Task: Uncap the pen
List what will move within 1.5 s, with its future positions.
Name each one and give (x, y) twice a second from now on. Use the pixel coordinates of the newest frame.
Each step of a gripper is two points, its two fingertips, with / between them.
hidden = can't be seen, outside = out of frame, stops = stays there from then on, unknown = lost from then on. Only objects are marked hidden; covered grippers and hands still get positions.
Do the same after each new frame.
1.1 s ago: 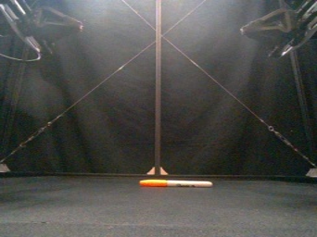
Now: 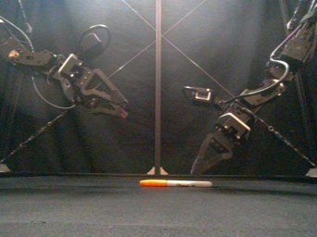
marker pen with orange cap: (176, 184) (170, 170) (160, 150) (158, 147)
left gripper: (127, 103)/(126, 116) (135, 123)/(134, 132) (144, 141)/(141, 145) (144, 149)/(142, 147)
right gripper: (193, 174)/(192, 172) (186, 174)/(187, 171) (176, 154)/(177, 152) (173, 151)/(175, 149)

